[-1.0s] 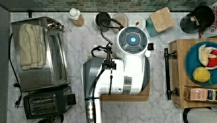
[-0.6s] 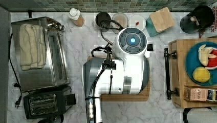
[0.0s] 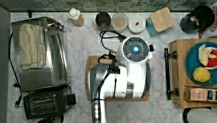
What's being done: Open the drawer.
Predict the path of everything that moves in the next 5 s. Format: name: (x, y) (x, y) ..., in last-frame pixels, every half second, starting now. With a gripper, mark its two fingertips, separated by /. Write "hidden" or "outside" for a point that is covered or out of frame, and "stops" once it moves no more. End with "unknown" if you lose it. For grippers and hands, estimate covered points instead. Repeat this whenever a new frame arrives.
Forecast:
gripper: (132, 65)/(117, 57) (145, 69)/(128, 67) (167, 64)/(149, 63) (172, 66)/(155, 67) (172, 67)/(157, 70) (175, 69)/(160, 71) (176, 68)/(161, 68) (179, 69)/(164, 70) (176, 72)/(161, 72) (173, 74)/(158, 74) (170, 72)/(156, 72)

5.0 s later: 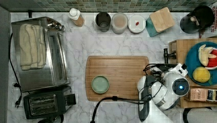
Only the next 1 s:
gripper: (170, 72)/(156, 72) (170, 72)/(156, 71) (166, 72)/(152, 71)

